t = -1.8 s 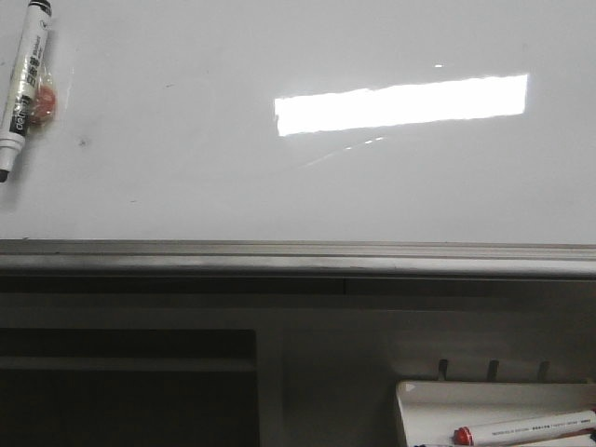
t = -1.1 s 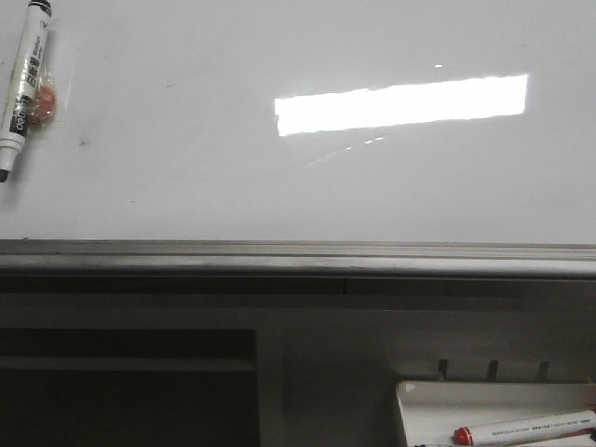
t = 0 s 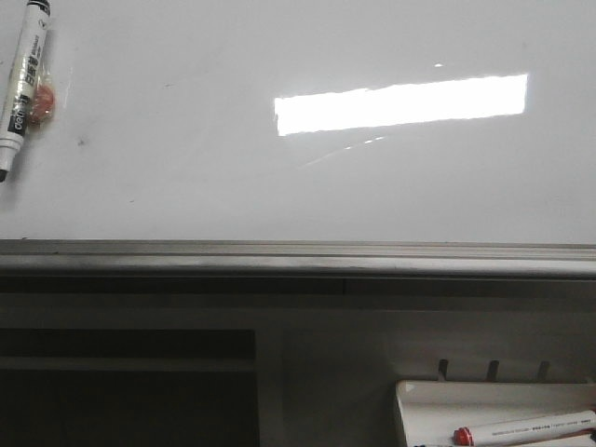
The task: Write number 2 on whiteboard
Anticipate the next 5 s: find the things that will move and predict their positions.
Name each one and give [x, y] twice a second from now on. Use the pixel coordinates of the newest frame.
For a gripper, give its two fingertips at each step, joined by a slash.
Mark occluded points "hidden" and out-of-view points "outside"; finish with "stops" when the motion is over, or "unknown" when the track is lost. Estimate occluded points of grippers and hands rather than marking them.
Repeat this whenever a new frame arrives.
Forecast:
white marker with black tip and taped red magnet: [24, 88] [24, 88] [24, 88] [24, 88] [24, 88] [24, 87] [29, 87] [34, 19] [134, 42] [157, 61] [152, 69]
left gripper: outside outside outside outside outside [23, 92]/[45, 117] [32, 88]/[45, 130] [15, 58]/[40, 80] [79, 75]/[111, 123] [96, 80]/[129, 136] [96, 82]/[129, 142]
right gripper: outside outside outside outside outside outside outside outside [448, 85]/[480, 89] [241, 33]/[276, 28] [170, 46]/[202, 43]

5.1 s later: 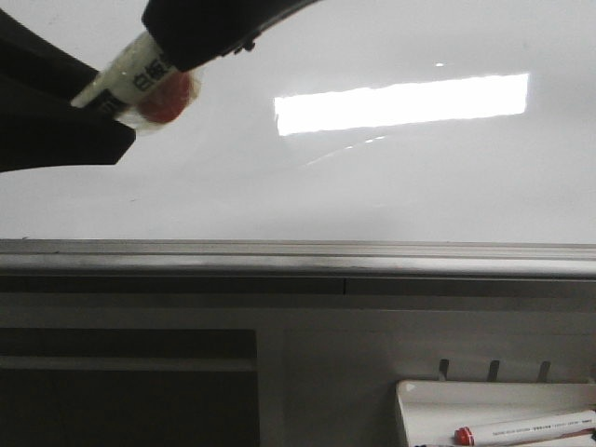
white marker with black tip and taped red magnet: [151, 71] [191, 51] [219, 34] [201, 27] [218, 19] [279, 50] [205, 104] [274, 120] [309, 61] [216, 97] [111, 73]
left gripper: [96, 83]/[129, 143] outside outside outside outside outside outside outside outside outside [65, 91]/[97, 155]
right gripper: [165, 52]/[197, 50] [206, 33]/[239, 32] [235, 17]/[268, 16] [210, 12]/[243, 14] [230, 7]/[256, 7] [289, 28]/[318, 32] [210, 84]/[241, 86] [280, 97]/[312, 99] [329, 29]/[357, 34] [230, 65]/[267, 67] [120, 43]/[168, 45]

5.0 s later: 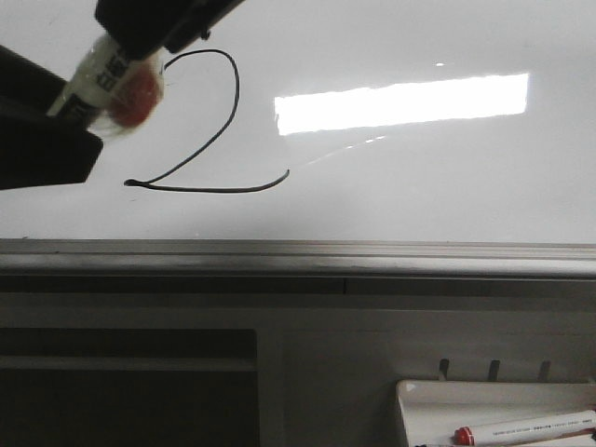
white marker with black tip and taped red magnet: [111, 73] [108, 46] [40, 67] [9, 84] [26, 94] stops
left gripper: [65, 91]/[97, 155] [53, 88]/[108, 147] outside outside [36, 81]/[51, 152] [24, 78]/[39, 153] outside outside outside outside outside
right gripper: [120, 43]/[168, 45] [126, 13]/[168, 16] outside outside outside outside outside outside outside outside outside

